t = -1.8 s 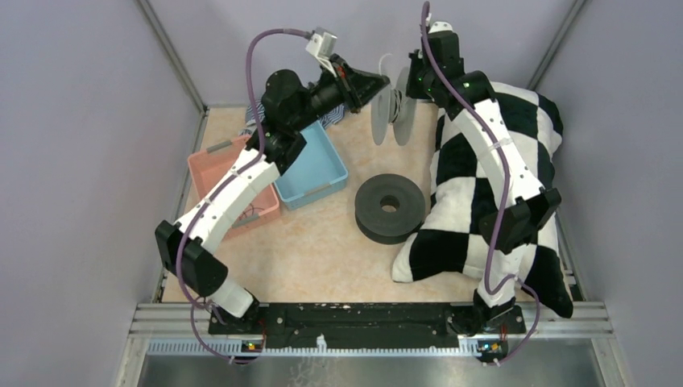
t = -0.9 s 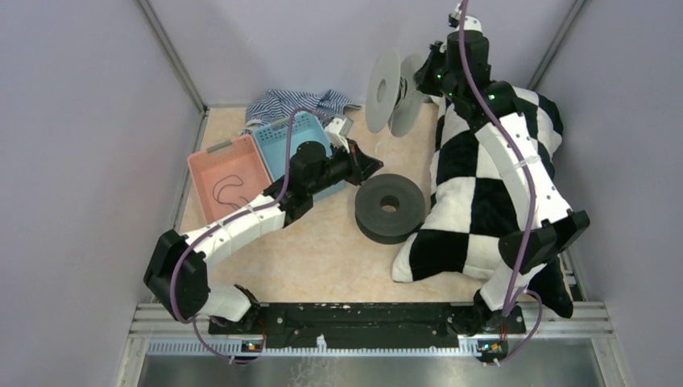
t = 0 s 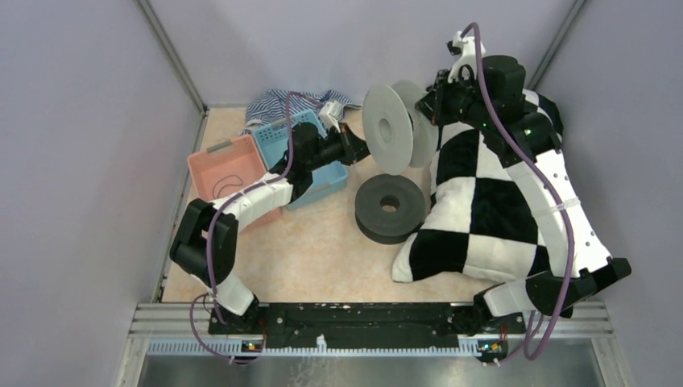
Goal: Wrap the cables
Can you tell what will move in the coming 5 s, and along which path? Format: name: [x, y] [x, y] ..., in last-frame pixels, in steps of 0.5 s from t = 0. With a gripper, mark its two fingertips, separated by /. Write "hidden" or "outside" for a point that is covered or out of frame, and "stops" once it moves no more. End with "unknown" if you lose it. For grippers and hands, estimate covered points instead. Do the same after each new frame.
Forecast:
white perforated spool: [400, 126] [404, 137] [402, 143] [403, 146] [408, 159] [408, 123] [404, 105] stops
thin white cable: [403, 127] [408, 134] [407, 139] [408, 143] [414, 162] [413, 130] [406, 111] [404, 106] stops
robot's left gripper: [375, 147]/[375, 147] [380, 136]/[380, 136] [376, 140]/[376, 140] [369, 134]/[370, 135] [360, 116]/[364, 120] [337, 118]/[349, 123] [377, 160]/[388, 160] [383, 158]/[388, 151] [385, 150]/[388, 143] [393, 143]/[393, 143] [398, 161]/[398, 161]
robot's right gripper: [418, 103]/[419, 103] [421, 120]/[422, 120] [418, 125]/[419, 124] [419, 128]/[420, 128] [418, 142]/[419, 142] [422, 103]/[423, 103] [420, 80]/[421, 80] stops

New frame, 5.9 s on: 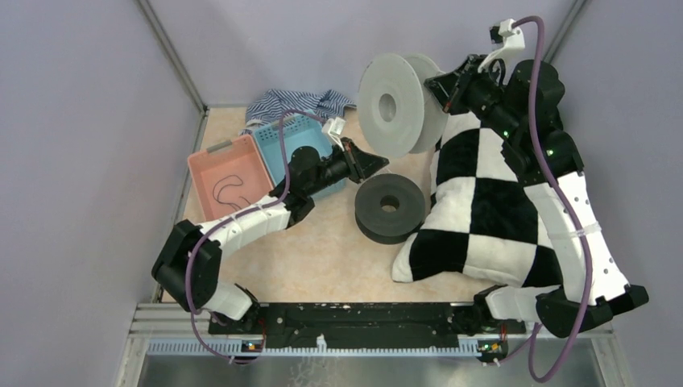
white perforated spool: [402, 105] [402, 121] [402, 138] [402, 145] [402, 150] [397, 155] [393, 158] [390, 156] [393, 146] [402, 126] [407, 114]
thin white cable: [403, 111] [401, 124] [400, 137] [400, 141] [399, 144] [395, 148] [392, 152] [394, 155] [399, 149] [406, 133] [409, 120]
robot's left gripper: [387, 159]/[387, 159] [374, 155]/[374, 155] [374, 145]/[374, 145] [375, 138]/[375, 138] [373, 144]/[373, 144] [373, 142]/[373, 142] [368, 146]/[368, 148] [367, 140]/[368, 147] [365, 129]/[368, 143] [361, 127]/[370, 145] [371, 159]/[384, 165]
robot's right gripper: [429, 79]/[429, 79] [418, 95]/[419, 95] [419, 107]/[419, 107] [422, 114]/[422, 114] [412, 120]/[412, 119] [406, 127]/[406, 126] [404, 138]/[404, 137] [399, 136]/[399, 135] [399, 132]/[399, 131] [415, 98]/[416, 98] [427, 95]/[428, 95]

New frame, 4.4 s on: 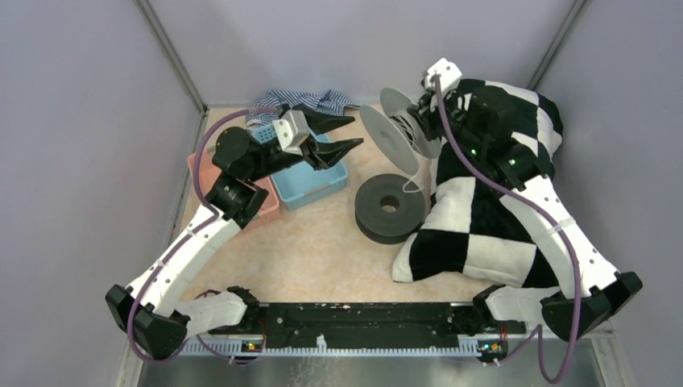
white perforated spool: [400, 129] [408, 114] [406, 114] [404, 113] [402, 112] [398, 114] [394, 120] [391, 123] [387, 124] [380, 125] [378, 127]
thin white cable: [406, 137] [410, 120] [408, 119] [406, 118] [405, 119] [402, 123] [395, 127] [391, 129] [386, 130] [379, 131] [378, 131]
robot's left gripper: [355, 118]/[363, 138] [373, 157]/[386, 166] [367, 157]/[381, 158] [376, 157]/[382, 158] [392, 162]/[392, 162] [389, 166]/[389, 166] [376, 160]/[376, 160] [368, 153]/[368, 153] [360, 149]/[360, 149] [347, 136]/[347, 136] [352, 133]/[352, 133]
robot's right gripper: [409, 107]/[410, 106] [427, 95]/[427, 95] [427, 95]/[428, 95] [425, 94]/[425, 94] [423, 94]/[423, 94] [432, 100]/[432, 100] [428, 114]/[429, 114] [426, 113]/[426, 114] [416, 119]/[416, 120] [408, 119]/[408, 120] [399, 120]/[399, 120]

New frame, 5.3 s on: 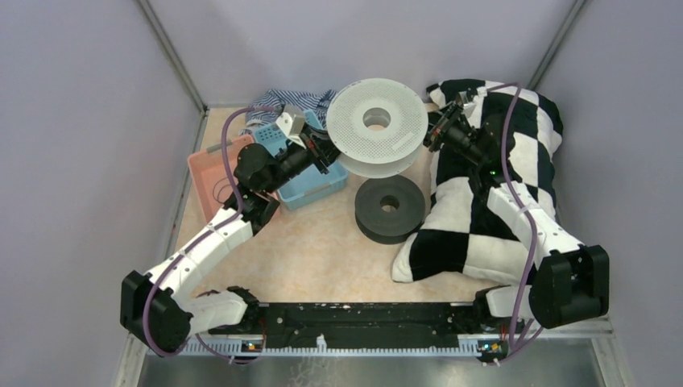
white perforated spool: [377, 127] [378, 130] [379, 134] [381, 136] stops
thin white cable: [377, 132] [377, 134] [378, 137] [380, 139] [379, 143] [379, 145] [379, 145] [380, 146] [382, 146] [388, 146] [395, 145]
robot's left gripper: [354, 135]/[354, 135] [349, 128]/[349, 129] [348, 125]/[350, 126] [350, 122]/[354, 126] [342, 123]/[351, 130] [335, 126]/[344, 134] [330, 127]/[346, 140] [325, 127]/[346, 144] [326, 129]/[350, 149] [324, 130]/[347, 151] [323, 134]/[346, 157]

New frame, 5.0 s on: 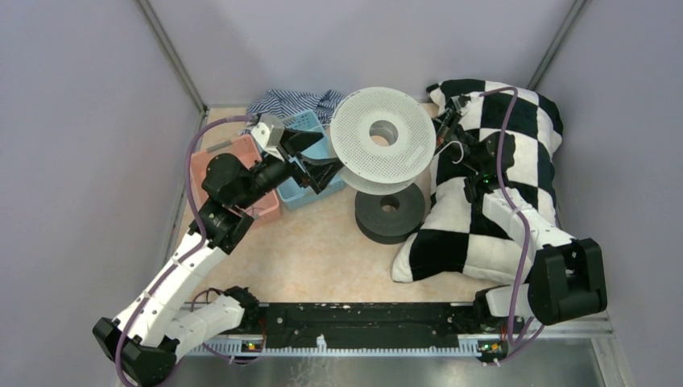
white perforated spool: [382, 140] [379, 140] [375, 139] [380, 139] [384, 145] [385, 142] [384, 134] [382, 128] stops
thin white cable: [396, 145] [393, 144] [389, 143] [391, 144] [392, 150] [392, 150] [389, 145] [385, 139] [379, 131] stops
robot's left gripper: [323, 135]/[346, 157] [315, 145]/[337, 171] [311, 140]/[334, 167] [402, 161]/[422, 188] [427, 151]/[448, 163] [435, 150]/[435, 150] [405, 176]/[405, 176] [375, 184]/[375, 184] [347, 162]/[347, 162] [350, 155]/[350, 155] [348, 149]/[348, 149]
robot's right gripper: [397, 126]/[397, 127] [395, 129]/[395, 130] [396, 131]/[396, 131] [406, 126]/[407, 126] [409, 130]/[409, 130] [408, 130]/[409, 130] [414, 123]/[414, 123] [412, 114]/[412, 115] [408, 109]/[408, 109] stops

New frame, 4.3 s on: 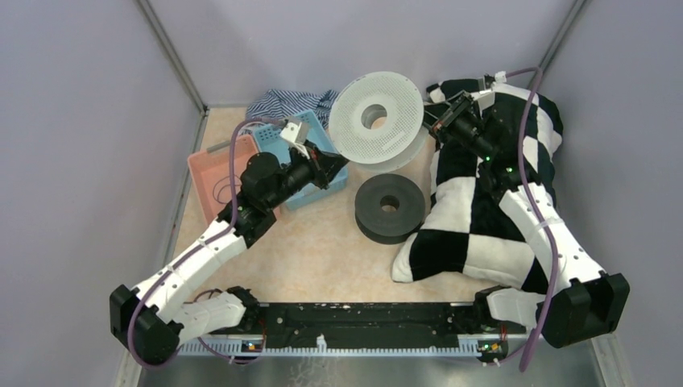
white perforated spool: [378, 122] [378, 124] [379, 128] [379, 134] [377, 147] [376, 161] [375, 169] [375, 173] [375, 174] [378, 177] [382, 181]
thin white cable: [379, 128] [379, 130] [379, 132] [379, 137] [377, 150] [376, 163] [375, 171] [375, 176] [375, 177] [381, 178] [389, 180]
robot's left gripper: [348, 157]/[348, 157] [350, 151]/[350, 151] [344, 145]/[344, 145] [345, 145]/[345, 145] [343, 149]/[343, 149] [346, 162]/[346, 162] [347, 165]/[347, 165] [348, 162]/[349, 167] [347, 163]/[347, 168] [340, 153]/[341, 171] [338, 146]/[338, 178]
robot's right gripper: [408, 109]/[408, 110] [411, 104]/[411, 105] [405, 116]/[405, 116] [403, 116]/[403, 116] [397, 128]/[397, 128] [393, 136]/[393, 137] [387, 149]/[387, 150] [387, 155]/[387, 155] stops

